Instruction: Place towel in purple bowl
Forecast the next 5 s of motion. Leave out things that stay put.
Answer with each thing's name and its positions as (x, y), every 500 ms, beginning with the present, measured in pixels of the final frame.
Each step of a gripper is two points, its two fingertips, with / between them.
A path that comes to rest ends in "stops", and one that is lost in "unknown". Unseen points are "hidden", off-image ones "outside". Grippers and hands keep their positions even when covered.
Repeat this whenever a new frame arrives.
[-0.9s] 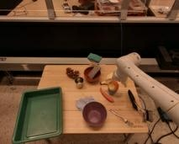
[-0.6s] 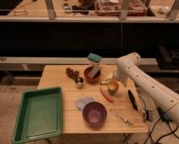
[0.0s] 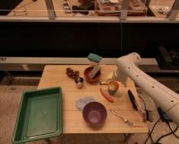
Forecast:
robot's right gripper: (123, 86)/(106, 81) (123, 86)/(106, 81) (123, 86)/(106, 81) (118, 84)/(99, 82) (101, 86)/(82, 91) (94, 89)/(77, 97) (98, 91)/(83, 99) (98, 93)/(84, 103) (98, 95)/(84, 105) (97, 96)/(84, 106) (93, 97)/(81, 108)

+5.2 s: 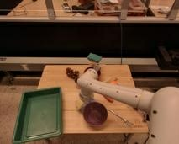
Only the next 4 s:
light blue towel: (86, 105) (86, 105) (86, 103) (90, 102) (94, 104) (97, 108) (98, 111) (97, 114) (97, 116)
robot's right gripper: (91, 97)/(79, 109) (86, 101)/(80, 107) (83, 103)/(82, 104) (86, 101)/(85, 102) (97, 96)/(96, 96) (99, 99)/(98, 100) (98, 108)/(92, 114) (100, 107)/(90, 119) (100, 107)/(90, 119)

